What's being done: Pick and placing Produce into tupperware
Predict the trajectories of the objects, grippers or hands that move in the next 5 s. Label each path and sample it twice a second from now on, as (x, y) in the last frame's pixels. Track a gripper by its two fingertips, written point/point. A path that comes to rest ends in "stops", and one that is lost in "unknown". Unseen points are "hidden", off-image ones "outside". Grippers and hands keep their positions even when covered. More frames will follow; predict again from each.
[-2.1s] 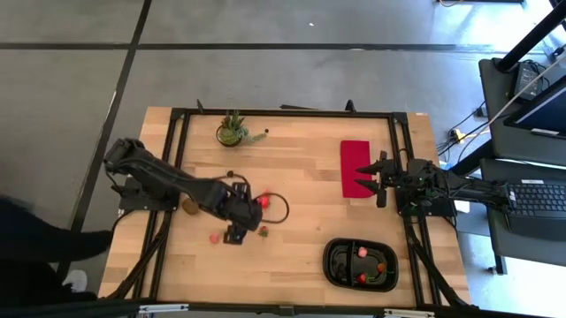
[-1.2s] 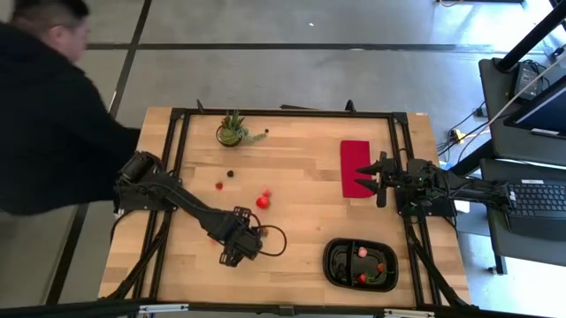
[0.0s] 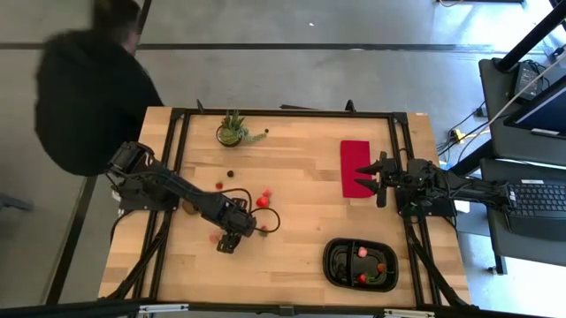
robot's left gripper: (243, 224)/(239, 239) (243, 223)/(239, 237) (242, 225)/(239, 234) (243, 228)/(241, 234) (247, 226)/(245, 232) (279, 209)/(278, 216) (317, 222)/(315, 228) (340, 250)/(336, 256) (339, 249)/(335, 255) (333, 230)/(332, 233) (308, 188)/(308, 190)

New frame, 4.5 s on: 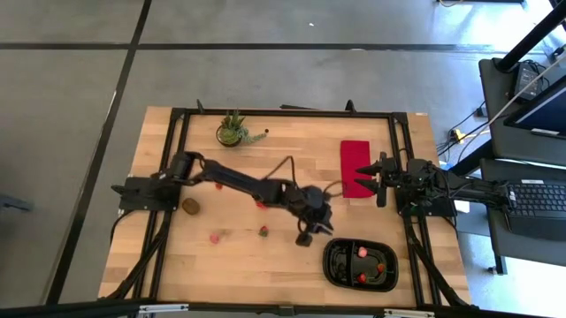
robot's left gripper: (333, 230)/(332, 233) (308, 188)/(308, 190) (280, 188)/(280, 190) (279, 184)/(279, 193) (277, 185)/(276, 202) (268, 215)/(262, 231) (267, 225)/(256, 238) (270, 223)/(257, 234) (271, 228)/(258, 237) stops

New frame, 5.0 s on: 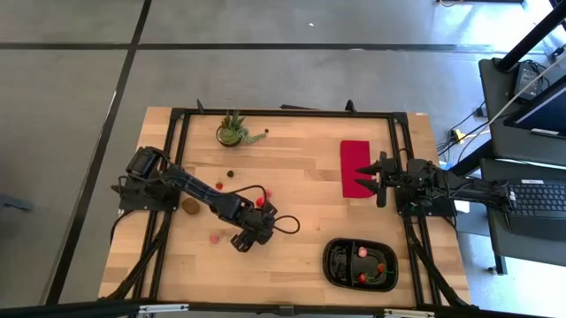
small strawberry with green leaves: hidden hidden hidden hidden hidden hidden (324, 221) (351, 240) (359, 250) (363, 254) (363, 254)
robot's left gripper: (270, 227)/(260, 239) (270, 227)/(259, 239) (268, 229)/(260, 238) (267, 230)/(262, 237) (270, 228)/(265, 234) (299, 219)/(296, 227) (328, 215)/(326, 224) (361, 239)/(357, 247) (368, 251)/(364, 258) stops

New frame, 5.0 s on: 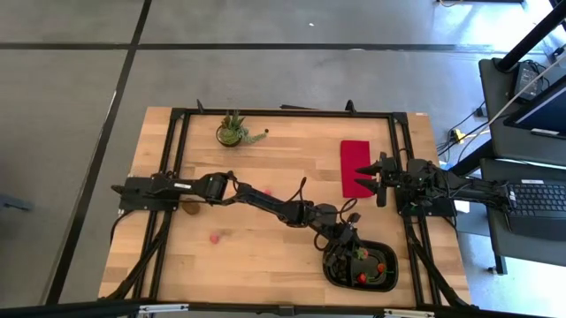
small strawberry with green leaves: (363, 254) (363, 250) (364, 246) (361, 253) (378, 280) stops
small pink fruit: hidden hidden (362, 252) (363, 252) (374, 253) stops
robot's left gripper: (367, 251)/(363, 259) (368, 247)/(364, 255) (368, 244)/(364, 251) (368, 248)/(362, 258) (367, 240)/(362, 250) (325, 205)/(320, 216) (289, 167)/(289, 177) (268, 175)/(269, 185) (260, 179)/(262, 189) (259, 180)/(262, 198) (263, 191)/(263, 209)
robot's right gripper: (354, 180)/(355, 171) (356, 192)/(355, 187) (369, 213)/(364, 210) (368, 212)/(363, 210) (368, 212)/(363, 209) (361, 202)/(357, 197) (361, 201)/(357, 195) (361, 202)/(357, 194) (358, 197)/(355, 188) stops

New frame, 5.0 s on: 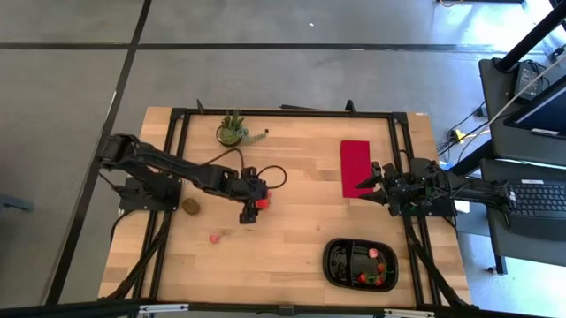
large red strawberry: (263, 202) (264, 203) (265, 204) (267, 205) (269, 205) (281, 204) (299, 200) (311, 197) (317, 194) stops
robot's left gripper: (263, 191)/(263, 209) (265, 198)/(263, 214) (267, 199)/(266, 212) (267, 200)/(266, 212) (267, 201)/(266, 211) (298, 198)/(296, 209) (316, 192)/(313, 205) (318, 191)/(316, 204) (323, 188)/(321, 202) stops
robot's right gripper: (358, 197)/(355, 188) (358, 195)/(355, 186) (358, 195)/(355, 186) (358, 195)/(355, 186) (358, 194)/(355, 186) (356, 181)/(355, 177) (356, 178)/(353, 174) (350, 180)/(345, 171) (346, 182)/(339, 171) (324, 194)/(318, 180) (310, 204)/(304, 188)

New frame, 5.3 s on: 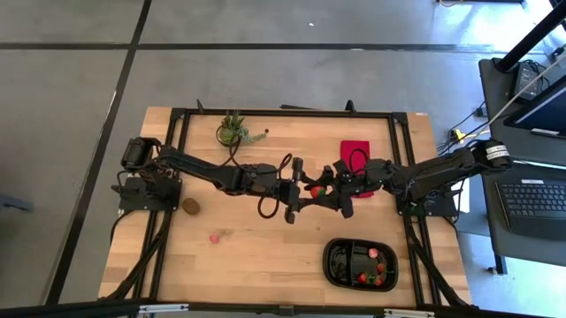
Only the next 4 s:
large red strawberry: (318, 192) (318, 191) (318, 191) (319, 195) (323, 206) hidden hidden hidden (360, 265)
robot's left gripper: (324, 185)/(322, 199) (324, 184)/(322, 198) (324, 184)/(322, 198) (321, 191)/(318, 209) (311, 188)/(310, 207) (306, 195)/(304, 214) (308, 191)/(306, 210) stops
robot's right gripper: (309, 203)/(304, 190) (308, 200)/(305, 192) (309, 201)/(305, 193) (309, 203)/(306, 196) (314, 216)/(311, 211) (349, 259)/(350, 255) (367, 263)/(370, 257) stops

